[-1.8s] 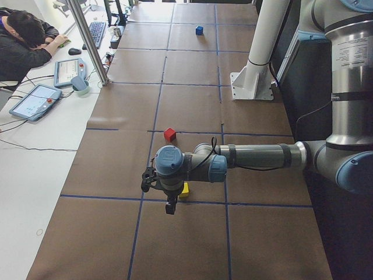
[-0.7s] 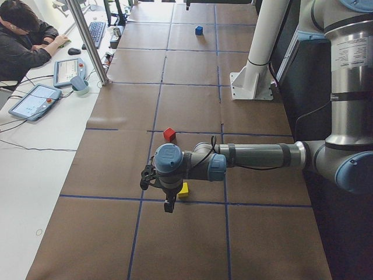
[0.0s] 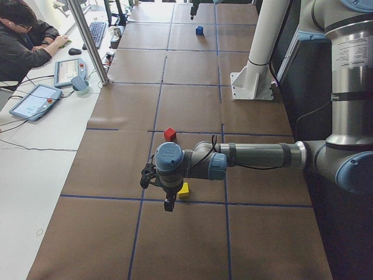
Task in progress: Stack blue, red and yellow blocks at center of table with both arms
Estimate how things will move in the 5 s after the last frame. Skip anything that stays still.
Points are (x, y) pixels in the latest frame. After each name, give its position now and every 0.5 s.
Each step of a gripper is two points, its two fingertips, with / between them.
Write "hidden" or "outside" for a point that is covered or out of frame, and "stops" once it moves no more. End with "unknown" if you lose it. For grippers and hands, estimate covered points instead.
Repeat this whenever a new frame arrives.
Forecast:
blue block: (199, 30) (199, 30) (199, 30) (199, 30) (199, 30) (195, 36) (188, 44) (181, 53) (179, 67) (177, 78) (178, 81)
robot's right gripper: (193, 23)/(196, 19) (196, 27)/(198, 22) (198, 31)/(200, 25) (199, 34)/(200, 28) (196, 34)/(198, 29) (196, 33)/(197, 30) (189, 38)/(190, 35) (179, 54)/(179, 50) (173, 74)/(173, 69) (175, 83)/(175, 78) (176, 87)/(176, 82)

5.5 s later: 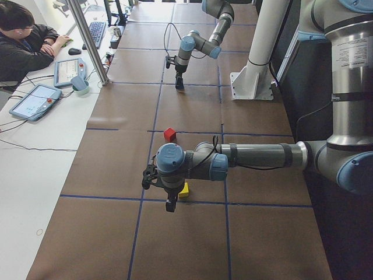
robot's left gripper: (173, 207)/(178, 186) (173, 208)/(178, 187) (174, 207)/(178, 186) (174, 207)/(178, 186) (177, 208)/(181, 186) (159, 190)/(166, 171) (149, 174)/(159, 157) (158, 158)/(166, 143) (165, 140)/(174, 128) (167, 136)/(176, 125) (166, 139)/(175, 129)
robot's right gripper: (177, 88)/(176, 79) (168, 73)/(168, 64) (157, 47)/(156, 40) (160, 19)/(157, 13) (178, 6)/(176, 1) (188, 2)/outside stops

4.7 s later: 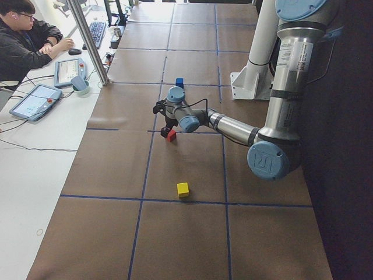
red block: (170, 135) (170, 135) (170, 134) (171, 131) (170, 108) (174, 95) (179, 83) (182, 75) (181, 76) stops
robot's left gripper: (166, 137)/(176, 127) (166, 140)/(175, 130) (168, 141)/(176, 133) (170, 135)/(175, 129) (171, 117)/(173, 110) (179, 96)/(180, 90) (185, 82)/(185, 77) (184, 80)/(184, 76) (181, 81)/(181, 76) stops

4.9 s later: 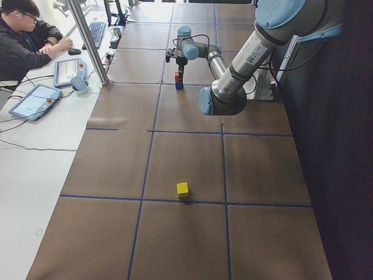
robot's left gripper: (181, 82)/(181, 77) (181, 82)/(181, 77) (181, 83)/(181, 77) (179, 80)/(180, 72) (171, 86)/(175, 77) (168, 118)/(172, 106) (179, 165)/(181, 149) (184, 191)/(184, 173) (186, 196)/(185, 179) (184, 198)/(183, 181) (182, 196)/(181, 185)

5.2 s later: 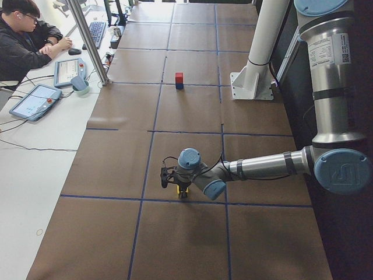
yellow block: (183, 190) (178, 166) (173, 139) (168, 103) (172, 88) (177, 74) (179, 70) stops
robot's left gripper: (182, 196)/(181, 186) (178, 184)/(178, 174) (170, 142)/(171, 133) (166, 104)/(168, 97) (175, 79)/(176, 74) (177, 73)/(177, 67) (178, 73)/(178, 68) (178, 74)/(178, 69) (178, 74)/(178, 69) (178, 74)/(177, 68) (177, 74)/(177, 65)

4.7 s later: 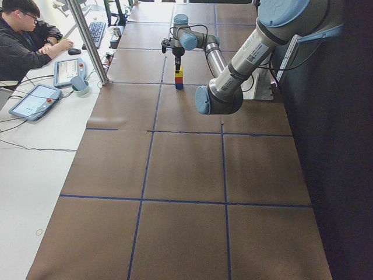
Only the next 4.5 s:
robot's left gripper: (178, 74)/(177, 68) (176, 72)/(176, 63) (170, 78)/(172, 68) (156, 108)/(162, 97) (153, 157)/(161, 141) (172, 196)/(177, 176) (175, 202)/(180, 182) stops

